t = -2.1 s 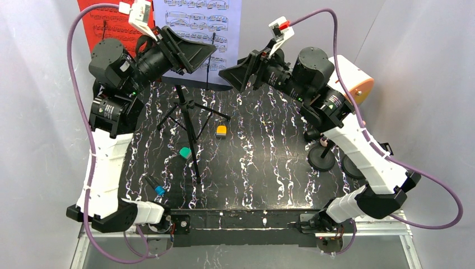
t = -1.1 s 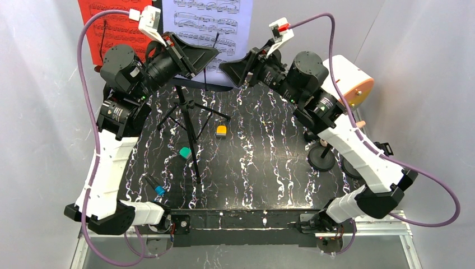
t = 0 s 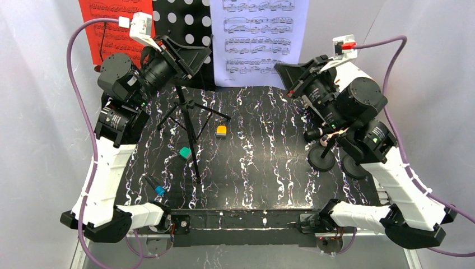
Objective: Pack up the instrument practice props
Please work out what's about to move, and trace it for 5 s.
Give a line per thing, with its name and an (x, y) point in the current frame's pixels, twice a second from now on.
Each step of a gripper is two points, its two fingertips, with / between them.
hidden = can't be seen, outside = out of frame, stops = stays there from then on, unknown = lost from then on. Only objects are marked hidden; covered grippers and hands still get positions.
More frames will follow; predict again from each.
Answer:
lavender sheet of music: (258, 37) (278, 53) (274, 92) (262, 99) (244, 82) (243, 84) (256, 100) (263, 102) (266, 100) (268, 100) (271, 101)
left gripper: (210, 49)/(209, 52) (204, 55)/(201, 62) (177, 103)/(172, 128) (175, 140)/(173, 161) (175, 150)/(175, 169) (174, 149)/(174, 168) (175, 149)/(176, 167) (175, 148)/(176, 167) (176, 147)/(177, 166) (177, 147)/(179, 166) (182, 146)/(184, 165)
right gripper: (275, 65)/(276, 68) (285, 87)/(287, 91) (274, 106)/(276, 110) (258, 100)/(260, 103) (240, 77)/(243, 80) (248, 85)/(250, 89) (271, 102)/(272, 105) (278, 107)/(280, 109) (279, 108)/(281, 110) (278, 108)/(281, 111) (280, 106)/(290, 108)

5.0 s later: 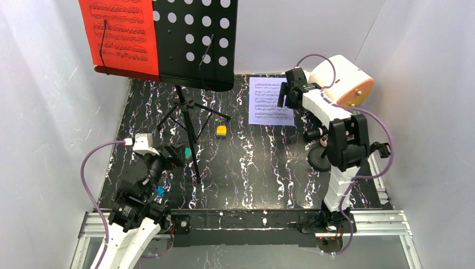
red sheet of music: (120, 29) (120, 29) (120, 29) (123, 29) (140, 31) (160, 28) (162, 29) (162, 29) (162, 29) (161, 29) (151, 31)
black perforated music stand: (171, 63) (171, 63) (171, 63) (174, 62) (190, 56) (205, 49) (206, 49) (206, 49) (206, 49) (206, 49) (195, 49)
left gripper: (183, 146)/(184, 165) (191, 146)/(192, 164) (194, 147)/(201, 165) (203, 146)/(214, 158) (229, 141)/(239, 153) (243, 125)/(255, 139) (219, 117)/(232, 131) (186, 105)/(196, 123) (191, 102)/(202, 114) (195, 105)/(201, 112) (193, 110)/(195, 115)
right gripper: (280, 106)/(291, 108) (278, 126)/(290, 129) (273, 149)/(287, 151) (274, 152)/(288, 154) (275, 152)/(290, 154) (276, 153)/(291, 155) (261, 159)/(277, 162) (247, 163)/(260, 165) (244, 160)/(254, 166) (243, 157)/(249, 164) (240, 149)/(245, 155)

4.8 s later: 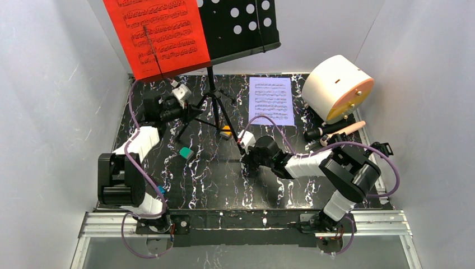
red sheet of music: (160, 29) (137, 34) (138, 36) (141, 36) (141, 36) (141, 36) (141, 36) (141, 36) (138, 37) (120, 43) (105, 51)
black perforated music stand: (205, 48) (180, 50) stops
left gripper: (197, 107)/(200, 112) (186, 115)/(189, 120) (187, 117)/(190, 122) (191, 118)/(196, 131) (176, 103)/(184, 124) (140, 100)/(158, 124) (139, 86)/(143, 118) (156, 67)/(156, 91) (152, 60)/(153, 76) (148, 61)/(148, 67) (133, 69)/(136, 73)
right gripper: (242, 155)/(246, 161) (238, 140)/(242, 146) (236, 136)/(242, 142) (239, 132)/(248, 142) (234, 119)/(243, 135) (215, 81)/(204, 105) (191, 65)/(181, 90) (175, 63)/(167, 80) (168, 59)/(164, 70) (164, 64)/(163, 68) (167, 61)/(166, 65)

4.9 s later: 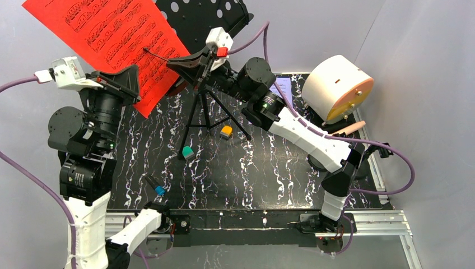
red sheet of music: (107, 49) (87, 68) (79, 94) (112, 130) (164, 139) (181, 144) (186, 147) (190, 149) (195, 151) (220, 147) (250, 126)
left gripper: (136, 65)/(138, 70) (116, 94)/(118, 98) (104, 122)/(107, 125) (129, 130)/(131, 134) (158, 132)/(158, 136) (170, 136)/(170, 139) (175, 139)/(175, 143) (178, 142)/(177, 146) (176, 136)/(172, 150) (171, 126)/(172, 144) (169, 128)/(177, 147)
right gripper: (167, 61)/(166, 65) (168, 60)/(168, 65) (174, 62)/(170, 70) (196, 71)/(183, 95) (230, 115)/(214, 140) (209, 134)/(213, 145) (201, 139)/(206, 147) (197, 144)/(200, 149) (207, 145)/(209, 148) (230, 138)/(232, 142) (252, 112)/(254, 116)

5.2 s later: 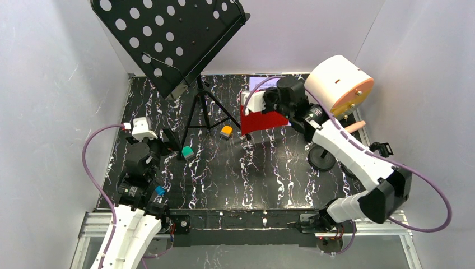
red sheet of music: (265, 115) (274, 82) (274, 77) (273, 92) (272, 99) stops
left gripper: (168, 129)/(179, 149) (166, 129)/(178, 149) (165, 129)/(177, 149) (165, 129)/(177, 149) (165, 129)/(177, 149) (165, 129)/(177, 149) (166, 129)/(178, 149) (167, 129)/(179, 149) (172, 129)/(182, 149) (177, 128)/(186, 150) (179, 128)/(188, 150)
right gripper: (263, 100)/(265, 103) (267, 75)/(268, 79) (266, 90)/(268, 93) (266, 108)/(268, 112) (265, 115)/(267, 118) (263, 117)/(265, 121) (262, 116)/(264, 122) (263, 110)/(262, 127) (254, 116)/(257, 131) (241, 120)/(248, 132) (228, 120)/(235, 130)

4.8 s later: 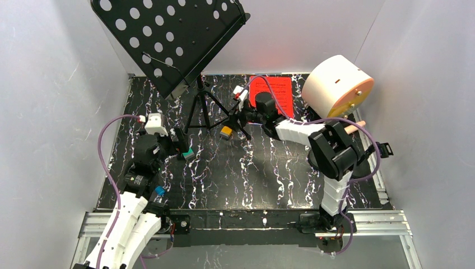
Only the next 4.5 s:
black perforated music stand: (179, 51) (178, 53) (175, 60) (185, 62) (196, 64) stops
left gripper: (179, 128)/(188, 150) (178, 129)/(187, 151) (178, 129)/(187, 152) (179, 129)/(188, 151) (185, 126)/(194, 147) (201, 116)/(200, 136) (207, 106)/(202, 125) (212, 97)/(203, 113) (213, 94)/(203, 110) (214, 95)/(203, 109)
right gripper: (229, 118)/(235, 129) (227, 124)/(233, 131) (218, 143)/(222, 148) (203, 150)/(208, 151) (205, 154)/(230, 152) (213, 145)/(222, 157) (214, 133)/(225, 147) (215, 122)/(228, 135) (213, 111)/(227, 122) (212, 109)/(225, 117)

